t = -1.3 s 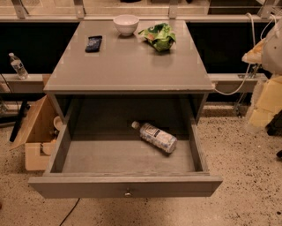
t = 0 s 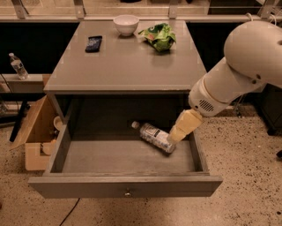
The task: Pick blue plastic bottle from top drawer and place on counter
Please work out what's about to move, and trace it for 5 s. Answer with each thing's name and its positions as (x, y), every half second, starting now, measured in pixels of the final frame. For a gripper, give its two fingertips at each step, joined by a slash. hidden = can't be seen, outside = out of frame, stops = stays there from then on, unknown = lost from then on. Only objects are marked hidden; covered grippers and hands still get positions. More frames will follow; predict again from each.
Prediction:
clear plastic bottle with blue label: (156, 137) (156, 137) (156, 137) (156, 137) (156, 137) (156, 137) (156, 137) (154, 139) (157, 139) (164, 135) (172, 130)
robot gripper with yellow fingers: (170, 141)/(187, 103) (166, 144)/(183, 109) (161, 147)/(178, 115) (155, 149)/(172, 119) (149, 148)/(164, 121) (143, 149)/(158, 123) (141, 151)/(156, 126) (143, 151)/(155, 131) (151, 146)/(161, 131) (160, 141)/(169, 125) (170, 137)/(177, 120)

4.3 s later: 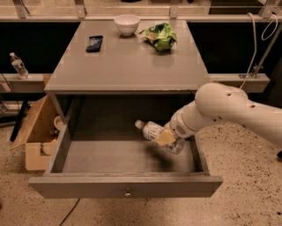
clear plastic bottle with blue label: (161, 137) (169, 132) (180, 122) (189, 111) (192, 101) (181, 88) (170, 74) (162, 66) (160, 65) (157, 64) (156, 63)
robot gripper with yellow fingers: (157, 143)/(166, 127) (167, 138)/(174, 122) (178, 130)/(186, 112) (187, 120)/(195, 101) (188, 110)/(197, 90) (177, 96)/(186, 78) (166, 81)/(175, 65) (158, 71)/(167, 56) (155, 69)/(164, 55) (151, 69)/(161, 52) (146, 72)/(160, 47)

